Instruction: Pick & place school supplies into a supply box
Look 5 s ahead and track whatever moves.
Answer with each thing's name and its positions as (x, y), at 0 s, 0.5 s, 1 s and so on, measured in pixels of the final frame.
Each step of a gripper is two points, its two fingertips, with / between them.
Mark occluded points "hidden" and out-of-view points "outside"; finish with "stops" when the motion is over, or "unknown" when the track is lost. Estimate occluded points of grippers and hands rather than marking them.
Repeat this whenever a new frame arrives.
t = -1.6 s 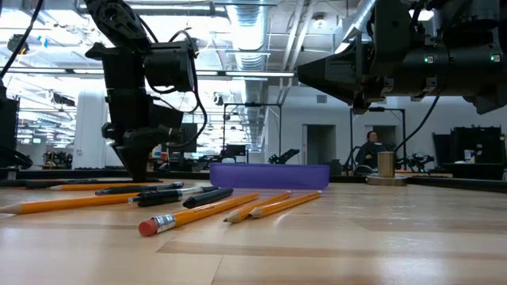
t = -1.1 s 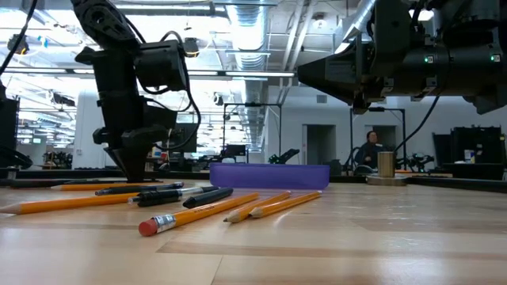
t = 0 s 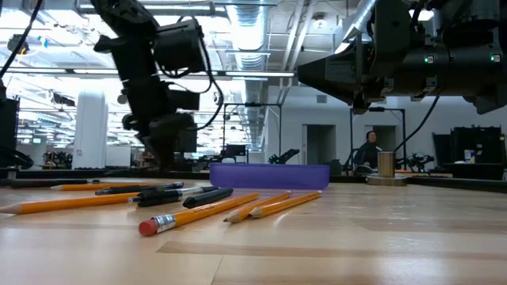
black pen: (146, 170) (201, 139) (246, 119) (249, 140) (251, 139) hidden hidden hidden hidden hidden hidden
robot's left gripper: (170, 170)/(171, 170) (229, 119)/(229, 119) (262, 115)/(263, 115) (268, 133)/(269, 133) (271, 129)/(274, 128) (264, 129)/(268, 127) (199, 132)/(200, 129) (136, 130)/(137, 130) (129, 170)/(132, 168) stops
robot's right gripper: (298, 73)/(299, 77) (298, 73)/(299, 78) (297, 77)/(298, 81) (296, 78)/(296, 83) (296, 79)/(297, 83) (296, 81)/(297, 85) (296, 83)/(297, 88) stops

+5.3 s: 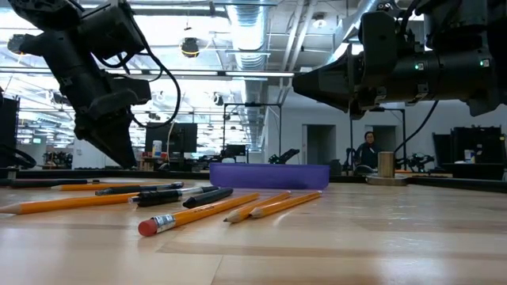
yellow pencil: (107, 187) (107, 187) (107, 187) (107, 187) (107, 187) (110, 187) (119, 186) stops
robot's left gripper: (130, 169)/(133, 168) (127, 174)/(131, 173) (131, 171)/(135, 170) (137, 166)/(141, 165) (137, 166)/(140, 165) (137, 166)/(140, 166) (136, 190)/(140, 193) (143, 181)/(147, 184) (143, 182)/(146, 183) (138, 198)/(142, 201) (142, 198)/(142, 198)

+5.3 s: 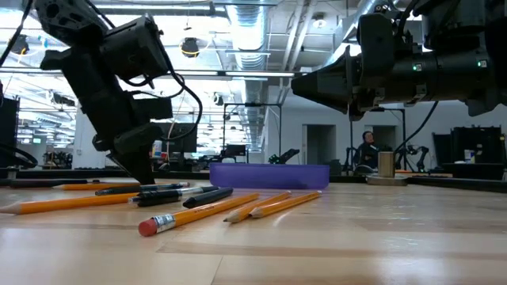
yellow pencil: (121, 186) (149, 155) (194, 130) (238, 131) (256, 139) hidden hidden hidden hidden hidden hidden
robot's left gripper: (149, 191)/(149, 191) (172, 161)/(172, 162) (217, 127)/(217, 128) (254, 129)/(255, 129) (280, 143)/(281, 143) (278, 141)/(281, 141) (226, 155)/(227, 158) (198, 121)/(197, 122) (149, 81)/(144, 83) (112, 67)/(103, 62) (144, 104)/(146, 96)
robot's right gripper: (292, 86)/(293, 90) (292, 86)/(293, 90) (292, 86)/(293, 90) (291, 89)/(293, 93) (292, 97)/(294, 100) (293, 96)/(294, 99) (293, 96)/(294, 99) (293, 96)/(294, 99) (293, 96)/(294, 99) (290, 94)/(292, 98) (275, 76)/(277, 79)

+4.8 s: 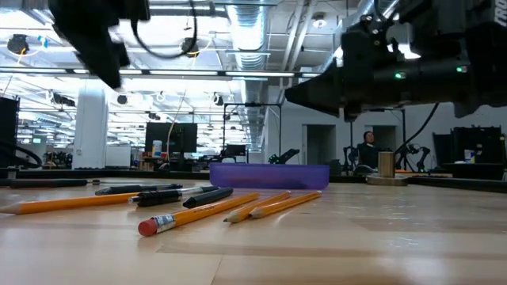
black retractable pen: (139, 189) (139, 189) (139, 189) (139, 189) (139, 189) (139, 189) (139, 189) (139, 189) (141, 189) (156, 155) (224, 106)
robot's left gripper: (122, 91)/(119, 84) (159, 110)/(162, 101) (151, 167)/(159, 164) (186, 137)/(197, 134) (176, 139)/(187, 137) (160, 155)/(171, 155) (143, 186)/(154, 189) (135, 199)/(146, 203) (141, 198)/(143, 199) (155, 155)/(157, 156) (222, 107)/(223, 108)
robot's right gripper: (285, 95)/(287, 98) (264, 57)/(266, 59) (315, 54)/(312, 59) outside/(437, 1) outside outside outside outside outside outside outside/(504, 2)

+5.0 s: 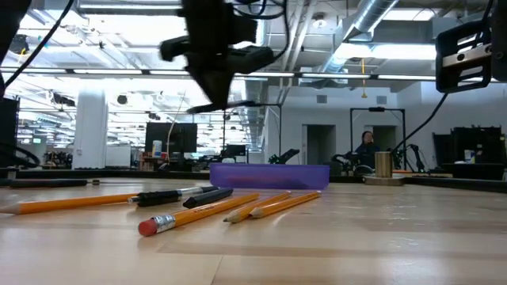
black retractable pen: (221, 106) (265, 111) hidden hidden hidden hidden hidden hidden hidden hidden hidden
robot's left gripper: (218, 108)/(220, 109) (266, 113)/(267, 113) (270, 106)/(276, 110) (290, 103)/(298, 100) (247, 75)/(268, 59) (115, 126)/(134, 125) (94, 139)/(106, 145) (62, 187)/(69, 198) (66, 182)/(76, 193) (85, 195)/(98, 204) (71, 226)/(86, 233)
robot's right gripper: outside outside/(480, 21) outside/(480, 26) outside/(481, 31) outside/(481, 32) (491, 32)/(460, 44) (489, 39)/(458, 51) stops

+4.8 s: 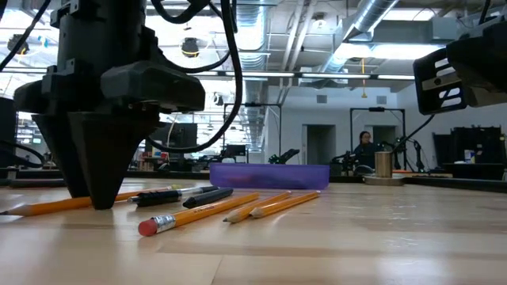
yellow pencil: (92, 200) (95, 202) (129, 194) (137, 190) (139, 189) (154, 191) (167, 190) stops
robot's left gripper: (75, 225)/(90, 234) (91, 224)/(94, 226) (127, 196)/(128, 196) (122, 196)/(122, 196) (125, 193)/(125, 193) (133, 161)/(133, 161) (155, 148)/(155, 148) (202, 139)/(207, 140) (205, 150)/(207, 151) (211, 149)/(213, 150) (202, 151)/(217, 155)
robot's right gripper: (488, 39)/(457, 51) (488, 39)/(458, 51) (488, 39)/(457, 51) (488, 39)/(457, 51) (488, 39)/(458, 51) (489, 39)/(458, 51) (489, 39)/(458, 51) (489, 39)/(458, 51) outside/(503, 55) outside/(503, 62) outside/(504, 62)

